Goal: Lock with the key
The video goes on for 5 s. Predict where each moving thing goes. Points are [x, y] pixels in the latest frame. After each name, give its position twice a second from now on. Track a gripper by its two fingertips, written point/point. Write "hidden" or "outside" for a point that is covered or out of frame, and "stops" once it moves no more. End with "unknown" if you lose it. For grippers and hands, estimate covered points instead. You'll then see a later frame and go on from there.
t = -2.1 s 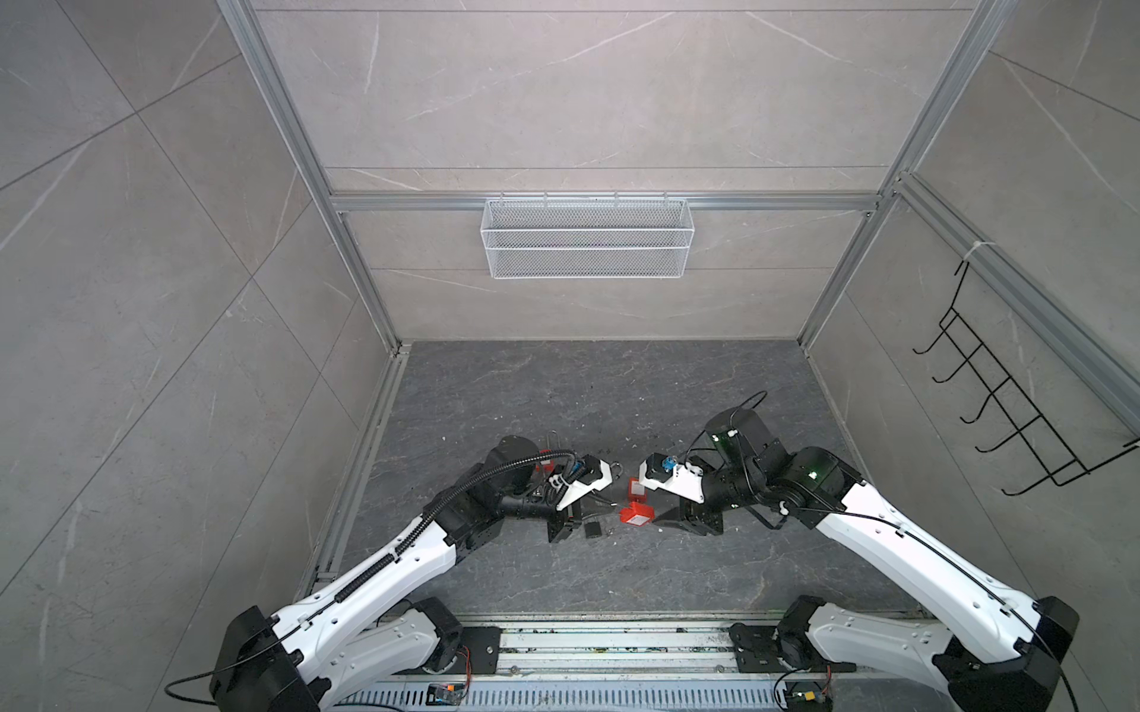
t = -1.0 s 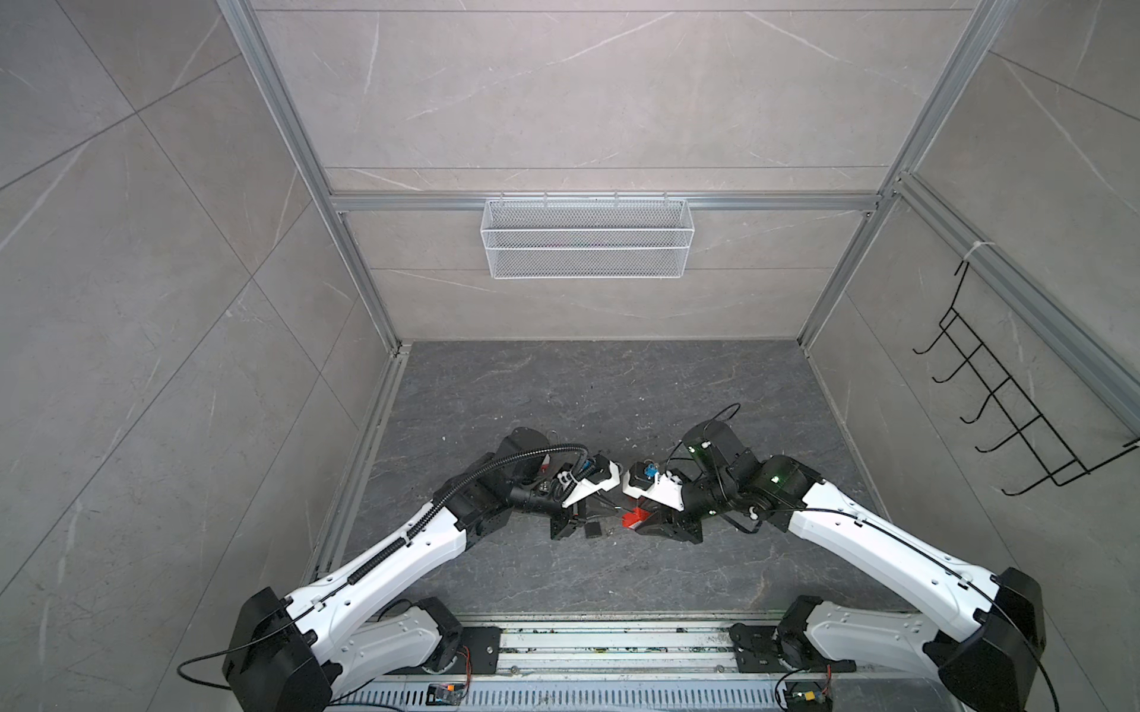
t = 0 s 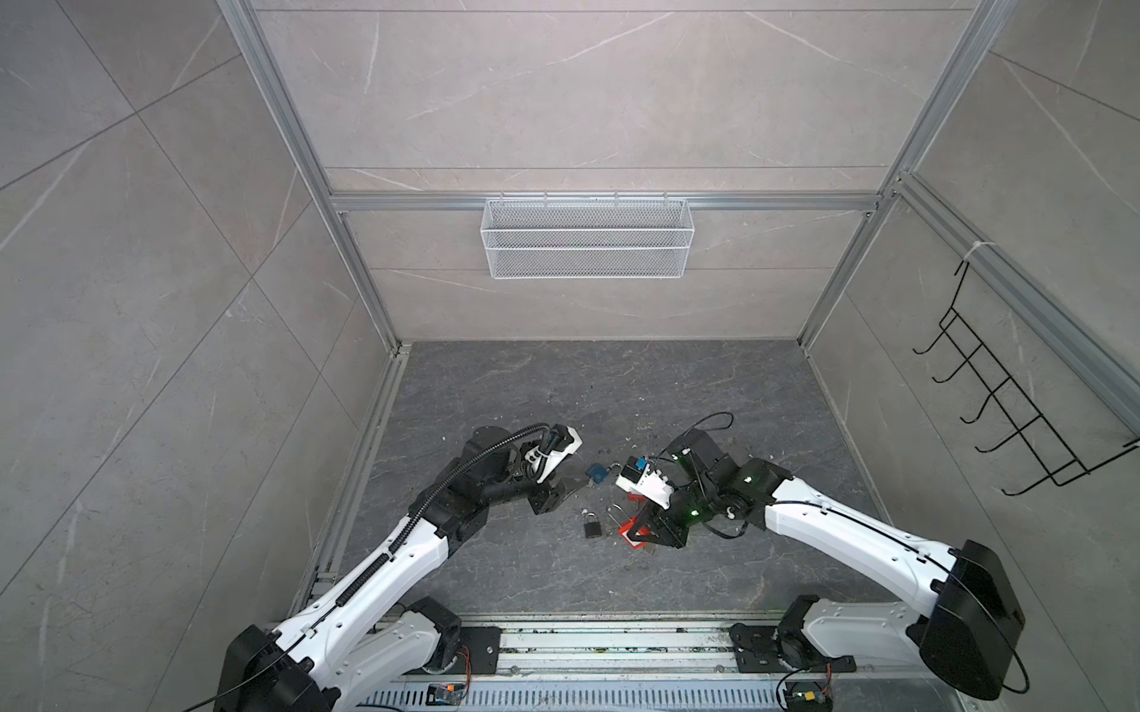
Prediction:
left gripper: [588, 481]/[581, 488] [575, 461]/[570, 472] [576, 463]/[570, 474] [577, 465]/[572, 475] [579, 465]/[572, 475] [577, 469]/[570, 479] [574, 475]/[569, 485] stops
right gripper: [632, 525]/[631, 538] [622, 520]/[629, 534] [620, 513]/[633, 524] [622, 505]/[636, 515] [622, 503]/[637, 514] [616, 512]/[630, 522] stops

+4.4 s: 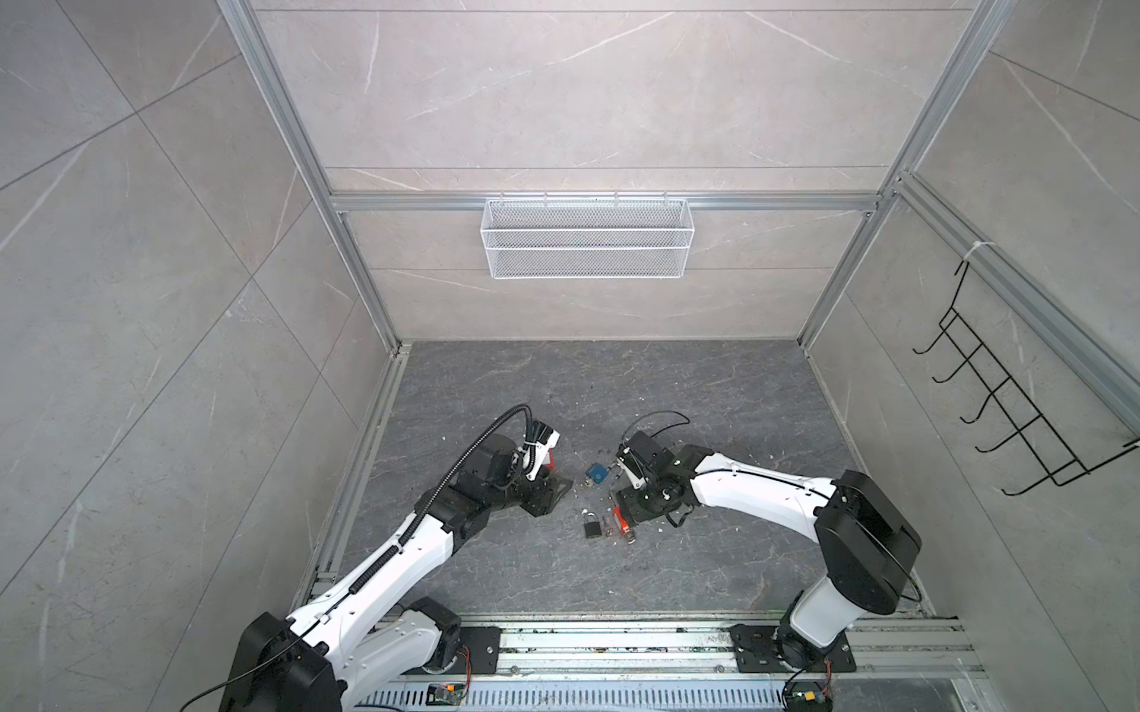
left gripper: [574, 481]/[568, 490] [574, 481]/[568, 490] [574, 481]/[568, 490] [574, 481]/[568, 490] [574, 483]/[568, 492] [574, 485]/[568, 494] [582, 492]/[577, 499] [599, 498]/[595, 506] [604, 503]/[601, 512] [603, 507]/[599, 516] [610, 520]/[604, 529]

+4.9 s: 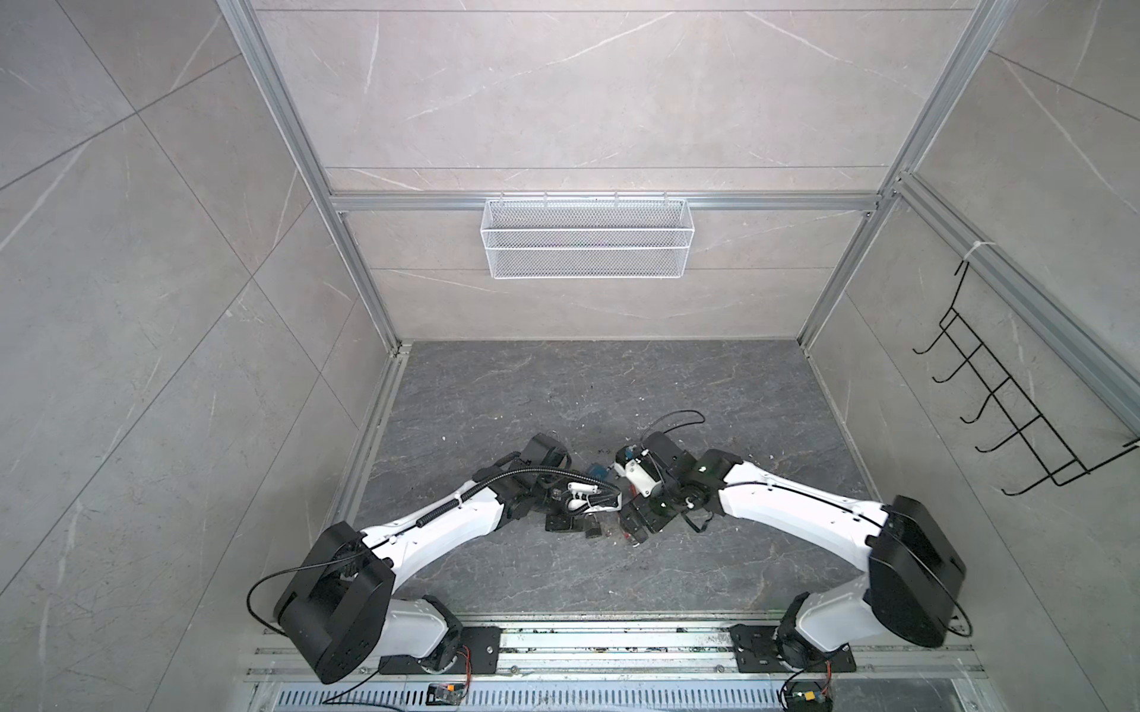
left gripper: [607, 520]/[602, 529] [618, 522]/[612, 530] [629, 525]/[621, 531] [638, 527]/[629, 532] [645, 543]/[638, 547] [645, 551]/[637, 557] [643, 558]/[636, 563] [648, 550]/[641, 555] [645, 551]/[638, 556] [651, 539]/[643, 544] [626, 510]/[622, 518]
right gripper: [623, 522]/[638, 536] [635, 532]/[649, 547] [646, 542]/[661, 557] [654, 548]/[670, 566] [643, 548]/[655, 562] [642, 542]/[652, 554] [643, 538]/[652, 549] [645, 531]/[653, 542] [646, 522]/[655, 534] [648, 515]/[657, 529] [651, 507]/[657, 519]

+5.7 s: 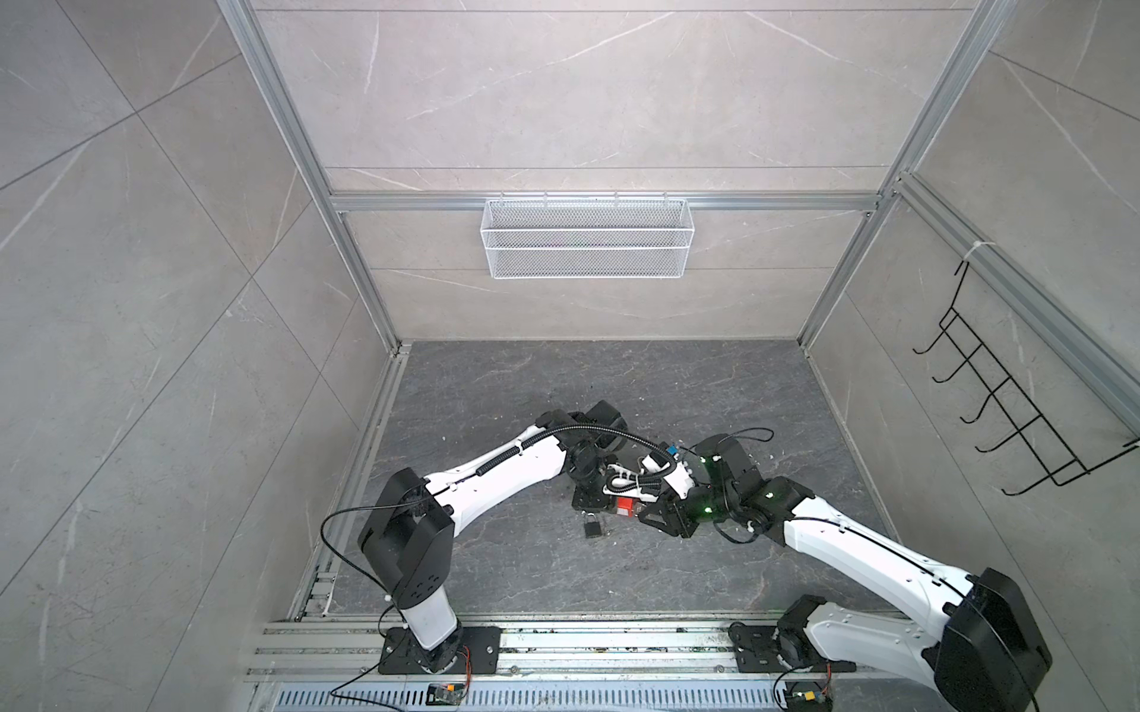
red padlock: [622, 506] [619, 507] [618, 509] [621, 505] [628, 503] [622, 505] [600, 509] [600, 516] [605, 522] [618, 524] [628, 525]
left gripper: [620, 502]/[616, 511] [617, 503]/[613, 512] [615, 503]/[612, 512] [615, 499]/[611, 509] [621, 497]/[617, 508] [616, 500]/[612, 510] [599, 504]/[593, 514] [602, 512]/[594, 521] [608, 518]/[599, 527] [621, 520]/[612, 529] [631, 522]/[623, 530]
right gripper: [636, 509]/[641, 520] [633, 508]/[637, 518] [632, 507]/[636, 518] [636, 504]/[639, 514] [646, 502]/[650, 511] [658, 498]/[662, 507] [668, 490]/[672, 500] [669, 495]/[673, 505] [671, 500]/[674, 511] [675, 507]/[679, 518] [678, 514]/[682, 525]

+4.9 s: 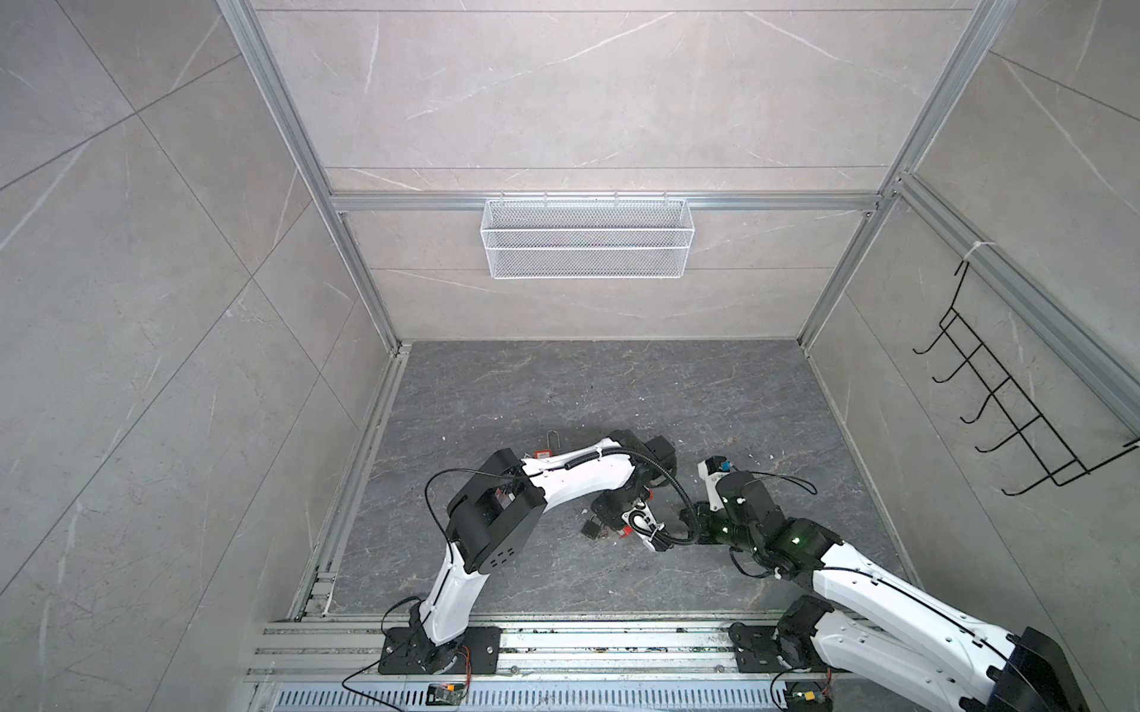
left gripper: [631, 522]/[622, 530] [632, 518]/[623, 526] [620, 502]/[609, 511] [602, 507]/[591, 517] [584, 486]/[574, 497] [575, 488]/[569, 497] stops
right gripper: [679, 513]/[682, 523] [675, 519]/[679, 530] [662, 524]/[669, 537] [646, 515]/[655, 530] [632, 509]/[645, 527] [623, 509]/[635, 528] [620, 518]/[634, 535] [616, 520]/[627, 534] [623, 513]/[635, 528] [627, 489]/[638, 507] [624, 487]/[635, 503]

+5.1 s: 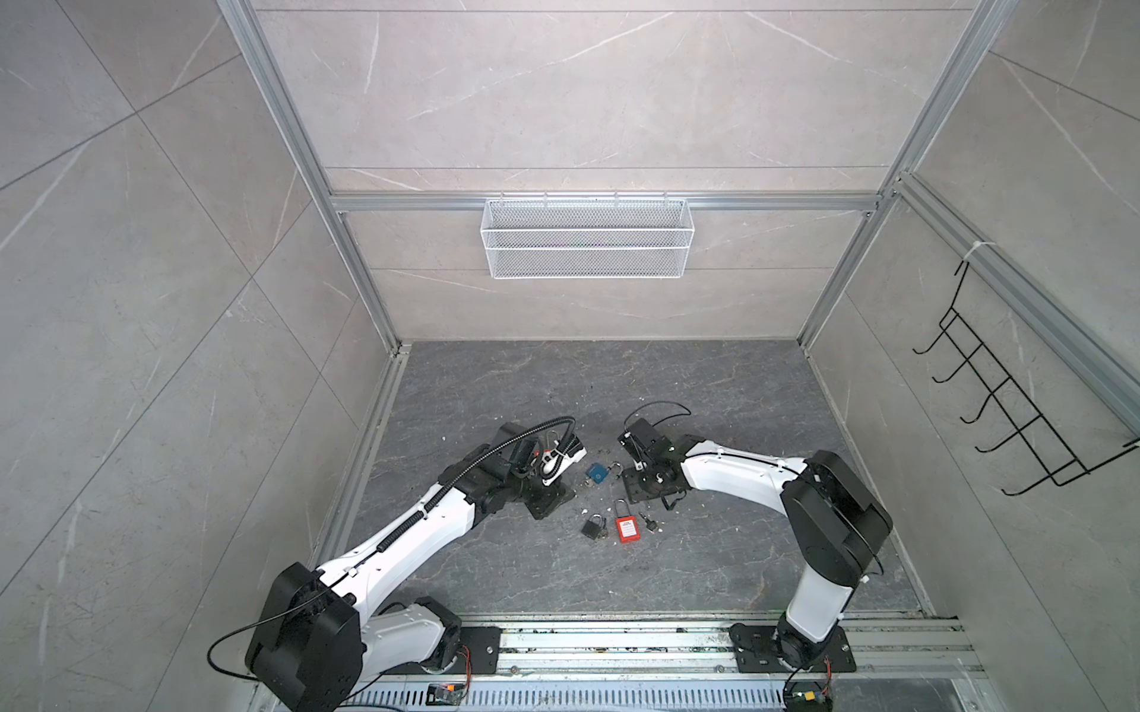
red padlock: hidden hidden [630, 473] [628, 498] [625, 503] [626, 506] [631, 509] stops
left gripper: [575, 490]/[570, 498] [575, 490]/[570, 498] [584, 478]/[577, 487] [599, 491]/[594, 498] [600, 490]/[597, 497] [600, 490]/[597, 497] [602, 490]/[598, 497] [604, 497]/[598, 506] stops
right gripper: [623, 486]/[634, 502] [623, 482]/[636, 500] [634, 472]/[628, 485] [637, 500]/[631, 514] [636, 504]/[631, 518] [636, 506]/[631, 520] [640, 509]/[635, 522] stops

